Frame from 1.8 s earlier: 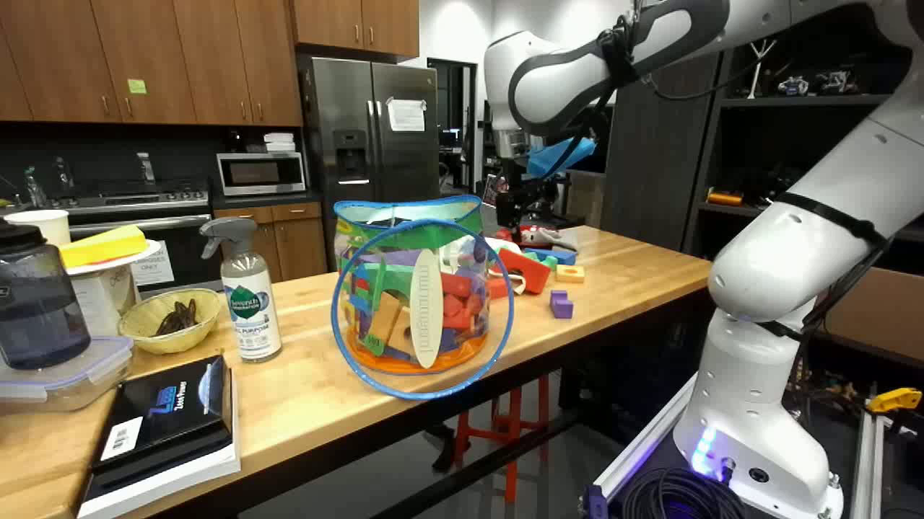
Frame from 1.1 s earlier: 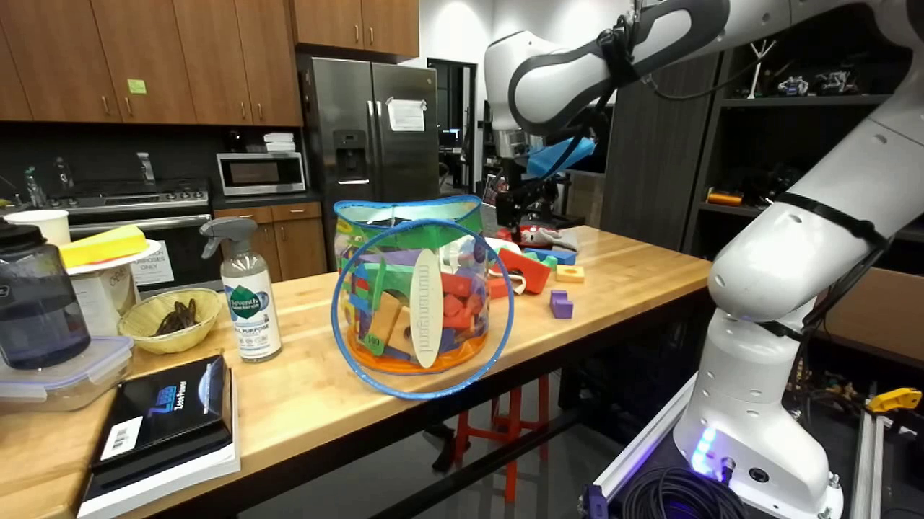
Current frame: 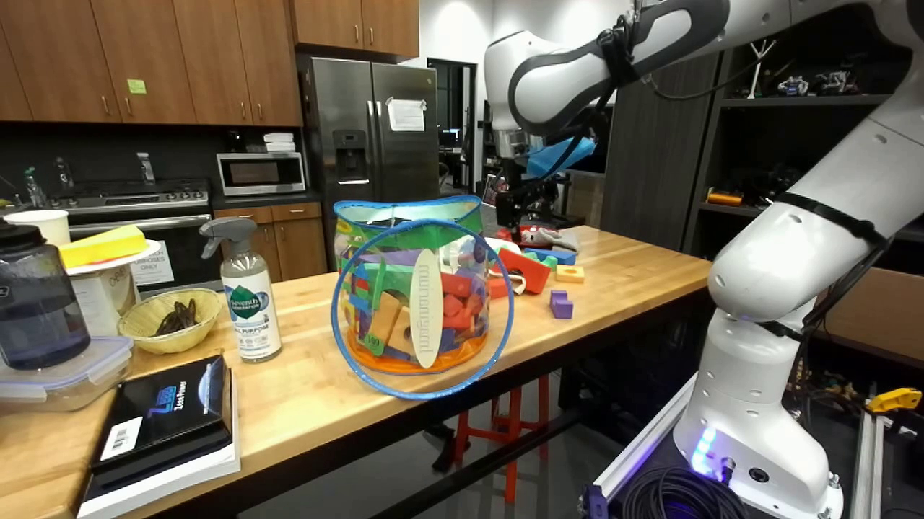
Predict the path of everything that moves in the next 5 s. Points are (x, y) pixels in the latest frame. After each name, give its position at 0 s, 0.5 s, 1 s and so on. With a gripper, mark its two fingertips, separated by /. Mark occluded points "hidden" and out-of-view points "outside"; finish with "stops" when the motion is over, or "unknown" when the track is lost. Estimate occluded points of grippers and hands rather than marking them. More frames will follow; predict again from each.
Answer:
gripper: (545, 224)/(518, 243) (545, 224)/(518, 243) (545, 225)/(518, 243) (545, 224)/(517, 240) (536, 224)/(504, 237) (533, 227)/(500, 239) stops

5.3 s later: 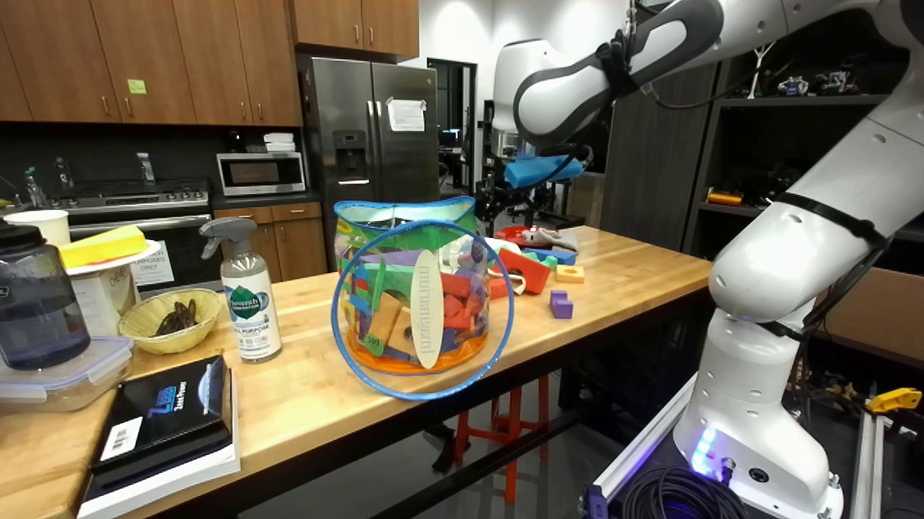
gripper: (526, 229)/(490, 237) (526, 222)/(492, 231) (553, 171)/(520, 177) (556, 166)/(524, 172) (555, 168)/(522, 173) (550, 172)/(517, 177) (546, 178)/(514, 185) (549, 174)/(518, 185) (550, 163)/(520, 177) stops

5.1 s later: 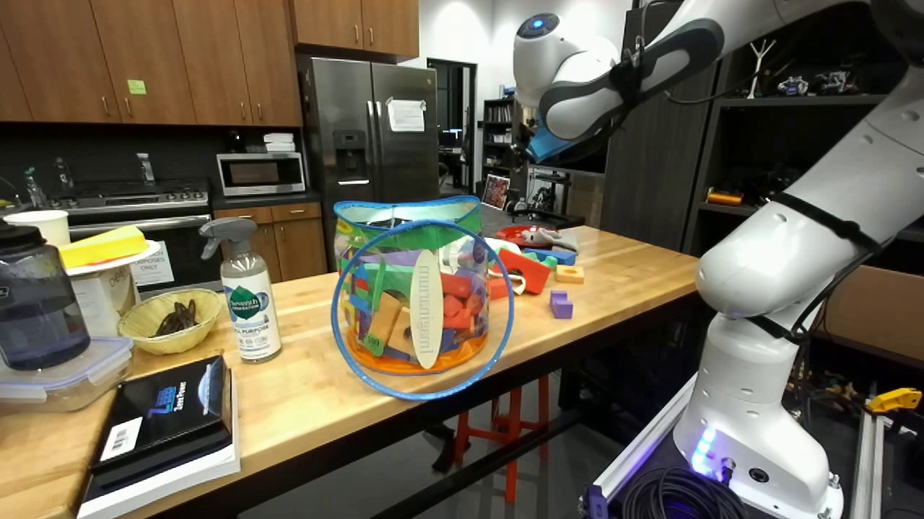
gripper: (553, 160)/(522, 175) (556, 162)/(524, 177) (567, 167)/(533, 180) (566, 168)/(531, 181) (571, 172)/(535, 185) (576, 178)/(539, 190) (574, 179)/(537, 191) (574, 179)/(537, 191) (582, 187)/(544, 199) (578, 198)/(540, 206) (573, 201)/(535, 208)

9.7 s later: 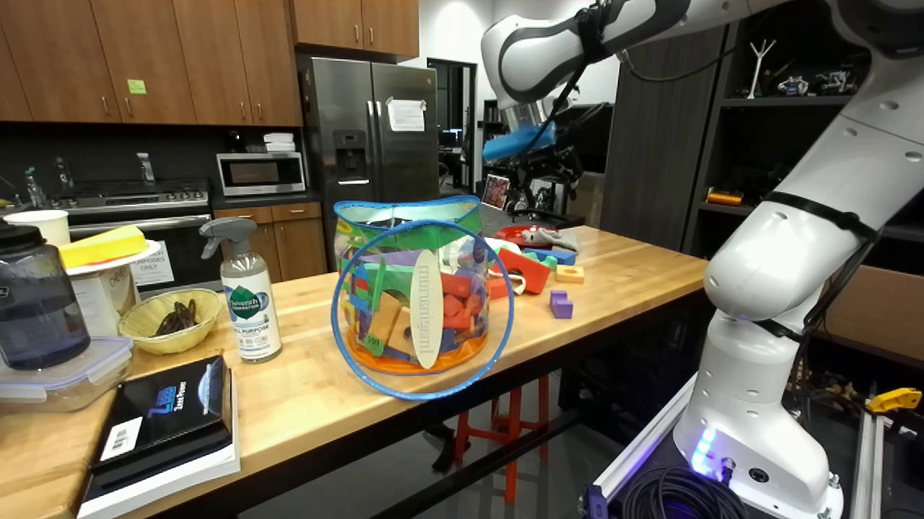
gripper: (572, 201)/(534, 207) (566, 204)/(528, 210) (561, 218)/(524, 221) (572, 248)/(536, 251) (582, 261)/(546, 263) (580, 267)/(545, 267) (577, 271)/(542, 269) stops

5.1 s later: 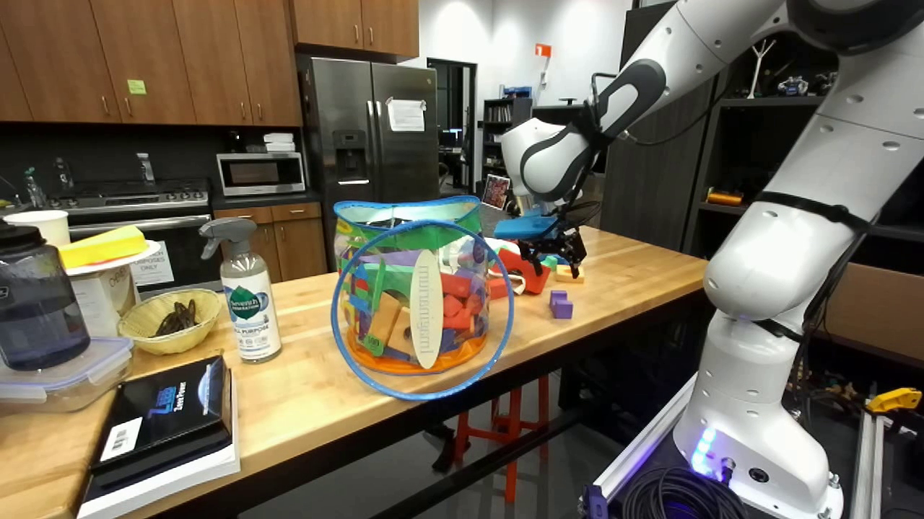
gripper: (574, 278)/(541, 276) (575, 278)/(541, 276) (575, 279)/(541, 277) (579, 279)/(545, 278) (576, 280)/(543, 278) (569, 280)/(538, 275) (548, 281)/(521, 268) (538, 280)/(513, 264) (533, 279)/(509, 261) (530, 291)/(507, 274) (528, 291)/(505, 273)

